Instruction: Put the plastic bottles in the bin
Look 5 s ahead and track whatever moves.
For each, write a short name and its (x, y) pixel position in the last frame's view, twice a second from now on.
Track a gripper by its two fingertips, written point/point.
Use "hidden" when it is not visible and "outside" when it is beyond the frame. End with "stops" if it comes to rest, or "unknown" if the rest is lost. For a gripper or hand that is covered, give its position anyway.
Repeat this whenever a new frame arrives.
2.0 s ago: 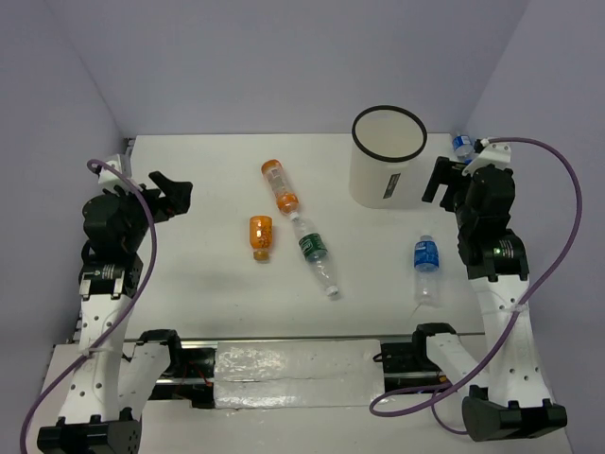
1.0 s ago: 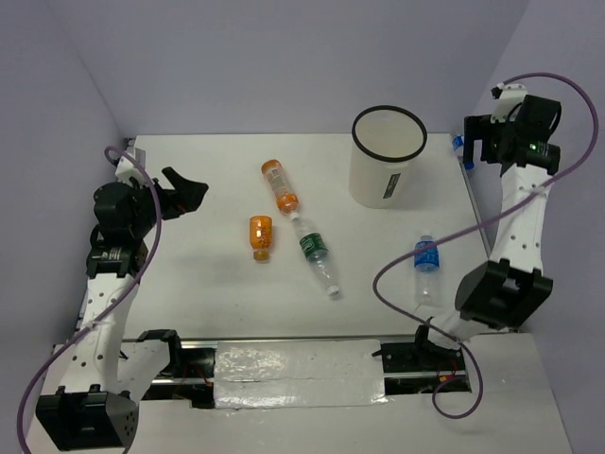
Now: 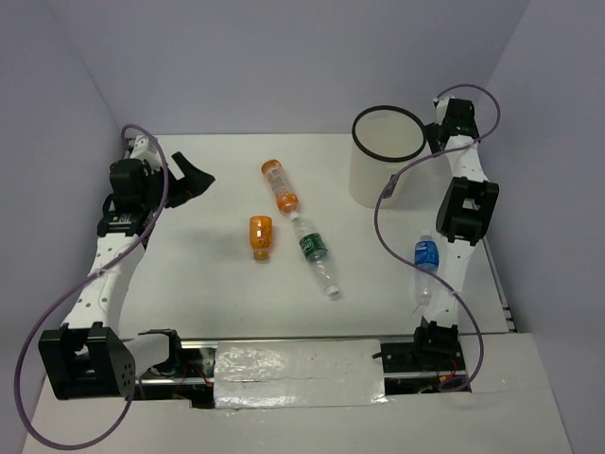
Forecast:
small water bottle with blue cap: hidden (464, 148) (464, 148) hidden hidden (412, 116) (378, 126) hidden hidden hidden hidden
short orange bottle: (261, 236) (261, 236) (261, 236) (261, 236) (261, 236) (261, 236) (261, 236) (261, 236) (261, 236) (271, 218) (315, 156)
robot's left gripper: (189, 187)/(212, 177) (192, 186)/(215, 174) (196, 184)/(217, 172) (194, 181)/(215, 169) (198, 186)/(218, 174) (198, 199)/(219, 189) (207, 221)/(229, 212) (230, 239)/(250, 232) (250, 239)/(278, 235) (258, 230)/(279, 228) (314, 140)/(330, 140)
robot's right gripper: (441, 151)/(469, 141) (448, 158)/(473, 147) (456, 156)/(474, 148) (454, 165)/(472, 160) (442, 150)/(462, 148) (402, 124)/(424, 117) (372, 130)/(399, 122) (363, 147)/(388, 127) (363, 197)/(382, 172) (369, 198)/(390, 173) (396, 175)/(424, 154)

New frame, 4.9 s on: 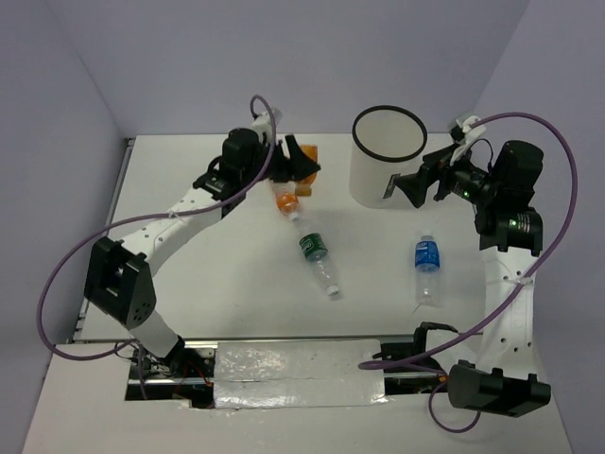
short orange bottle: (305, 169) (359, 99) (385, 111) hidden hidden hidden hidden hidden hidden hidden hidden
blue-label bottle with white cap: (427, 270) (427, 270) (427, 270) (427, 270) (427, 270) (432, 270) (437, 246) (429, 132) (408, 87) (390, 132) (386, 149)
robot's left gripper: (301, 166)/(318, 166) (360, 94)/(373, 94) (383, 104)/(402, 107) (368, 103)/(395, 105) (317, 91)/(349, 98) (228, 178)/(256, 174) (237, 220)/(259, 207) (252, 236)/(272, 219) (264, 249)/(286, 234) (288, 246)/(313, 232) (303, 250)/(325, 241)
robot's right gripper: (394, 178)/(422, 157) (398, 180)/(425, 162) (401, 186)/(429, 171) (399, 196)/(426, 183) (415, 230)/(446, 227) (417, 261)/(446, 263) (420, 254)/(441, 255) (413, 126)/(437, 111) (387, 77)/(410, 68) (379, 98)/(408, 87) (380, 167)/(404, 150)

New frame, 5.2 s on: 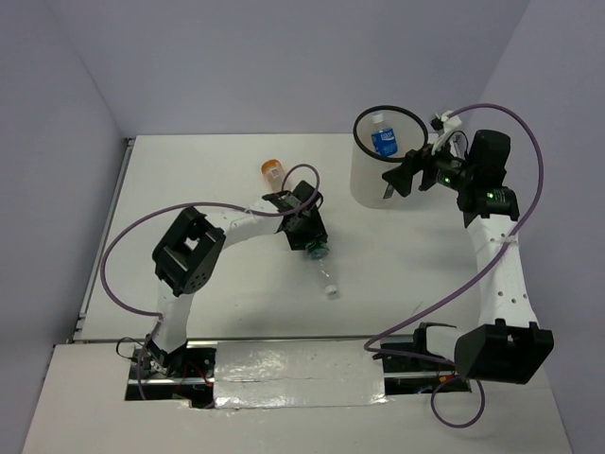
clear bottle with green label: (319, 254) (327, 213) (356, 102) (375, 116) (383, 153) (383, 153) (383, 153) (383, 153) (383, 153) (383, 153) hidden
tall orange bottle with white cap: (281, 190) (281, 190) (281, 190) (281, 190) (281, 190) (281, 190) (281, 190) (283, 190) (287, 191) (291, 198) (307, 206)
robot's left gripper: (306, 248)/(324, 241) (320, 206)/(337, 200) (356, 64)/(369, 64) (365, 91)/(382, 93) (353, 87)/(380, 90) (252, 83)/(274, 72) (259, 177)/(282, 164) (269, 193)/(292, 182) (282, 193)/(296, 186) (290, 189)/(299, 186) (310, 201)/(316, 203)
robot's right gripper: (384, 174)/(408, 158) (403, 171)/(429, 157) (412, 173)/(441, 159) (410, 188)/(438, 175) (408, 192)/(435, 180) (405, 197)/(431, 186) (405, 200)/(430, 189) (405, 200)/(430, 190) (393, 206)/(417, 194) (349, 206)/(368, 198) (301, 173)/(325, 172)

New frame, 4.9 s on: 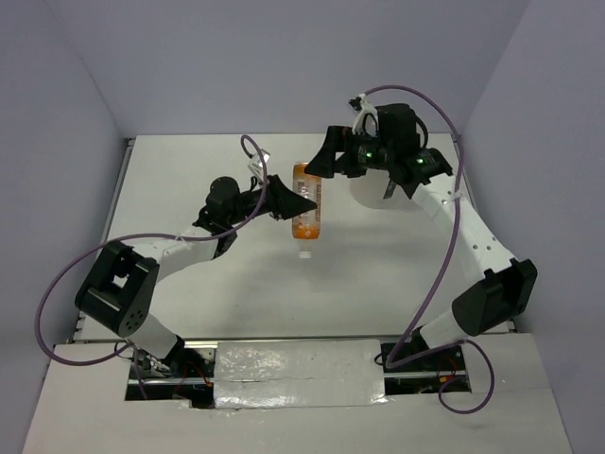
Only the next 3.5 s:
tall orange bottle with white cap: (306, 206) (309, 207) (327, 185) (381, 120) (415, 94) (414, 109) (409, 132) (408, 132)
robot's left gripper: (309, 201)/(315, 203) (313, 202)/(319, 204) (309, 196)/(319, 201) (260, 179)/(277, 180) (221, 181)/(243, 177) (201, 197)/(223, 187) (200, 196)/(222, 186) (209, 193)/(230, 187)
robot's right gripper: (305, 170)/(329, 169) (295, 180)/(315, 179) (300, 175)/(312, 170) (378, 91)/(394, 81) (418, 58)/(440, 54) (400, 87)/(433, 81) (392, 103)/(426, 96) (384, 149)/(416, 148)

